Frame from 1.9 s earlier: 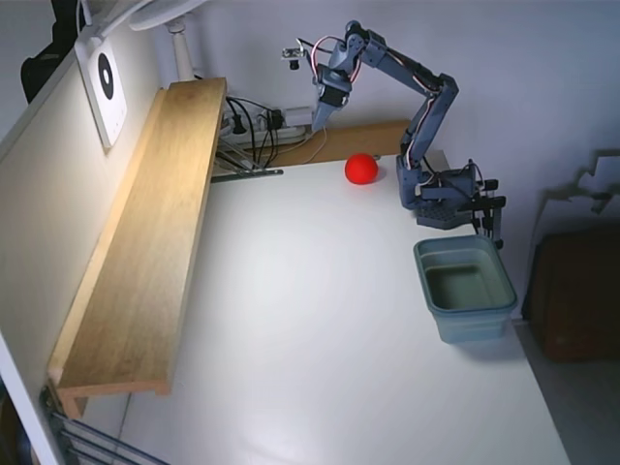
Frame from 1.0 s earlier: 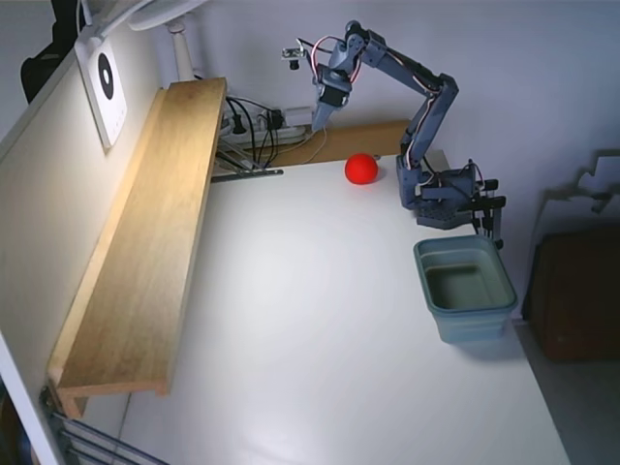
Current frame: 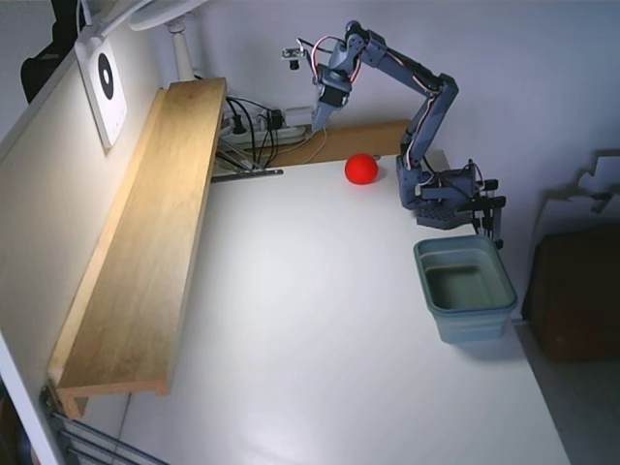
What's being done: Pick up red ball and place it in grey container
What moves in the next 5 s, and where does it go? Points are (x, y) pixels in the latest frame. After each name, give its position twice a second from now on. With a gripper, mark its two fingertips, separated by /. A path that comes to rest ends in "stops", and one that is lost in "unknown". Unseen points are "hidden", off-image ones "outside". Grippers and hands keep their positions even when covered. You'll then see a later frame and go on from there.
gripper: (313, 133)/(313, 133) (313, 132)/(312, 150) (318, 119)/(306, 137) (330, 107)/(309, 122) (349, 96)/(320, 108) (368, 89)/(334, 98) (364, 90)/(332, 100) (366, 95)/(333, 105) (370, 112)/(338, 123) (371, 127)/(340, 138) (373, 143)/(342, 154)

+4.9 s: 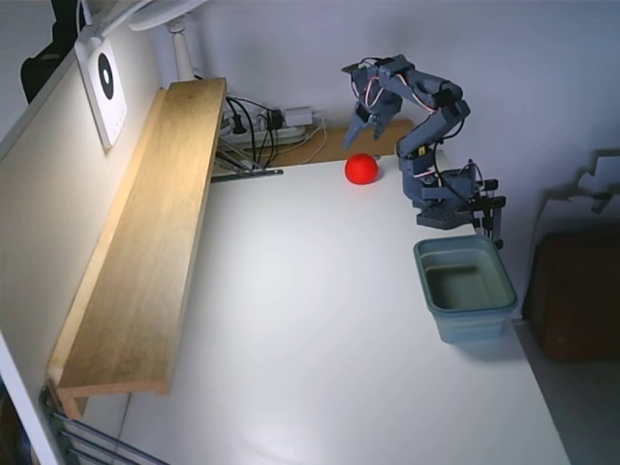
red ball: (361, 169) (361, 169) (361, 169) (361, 169) (361, 169) (361, 169) (362, 168) (362, 168) (362, 164) (362, 142) (358, 116)
gripper: (373, 140)/(342, 151) (373, 148)/(342, 159) (372, 150)/(341, 161) (367, 152)/(337, 163) (366, 152)/(335, 162) (367, 164)/(337, 175) (367, 171)/(337, 182) (366, 172)/(345, 180) (367, 172)/(347, 179) (366, 148)/(345, 156) (362, 120)/(341, 127)

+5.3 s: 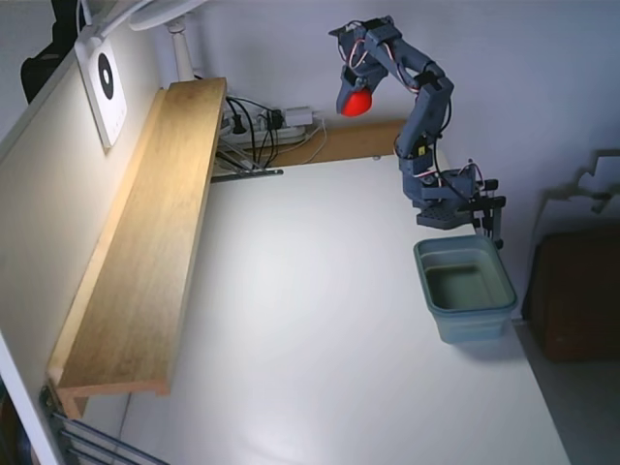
red ball: (356, 101) (342, 107) (318, 125) (314, 147) (334, 169) (375, 176) (415, 183) (445, 193) (460, 205) (474, 217) (475, 219)
gripper: (361, 107)/(339, 114) (344, 113)/(325, 122) (317, 133)/(306, 145) (308, 157)/(309, 170) (322, 180)/(337, 192) (360, 199)/(387, 206) (418, 207)/(453, 208) (426, 211)/(461, 211) (427, 238)/(463, 238) (455, 241)/(491, 238) (474, 239)/(510, 234)

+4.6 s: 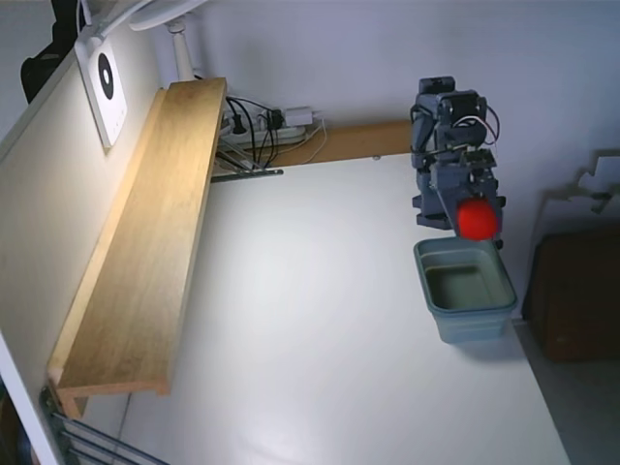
red ball: (477, 219) (474, 219) (472, 220) (470, 220) (462, 220) (449, 257) (449, 273) (451, 279) stops
gripper: (464, 240)/(500, 236) (469, 240)/(505, 235) (458, 241)/(494, 238) (458, 241)/(494, 238) (447, 242)/(483, 240) (445, 239)/(499, 236) (445, 239)/(499, 236) (431, 240)/(481, 239) (381, 227)/(419, 232) (332, 199)/(350, 206) (309, 167)/(314, 172)

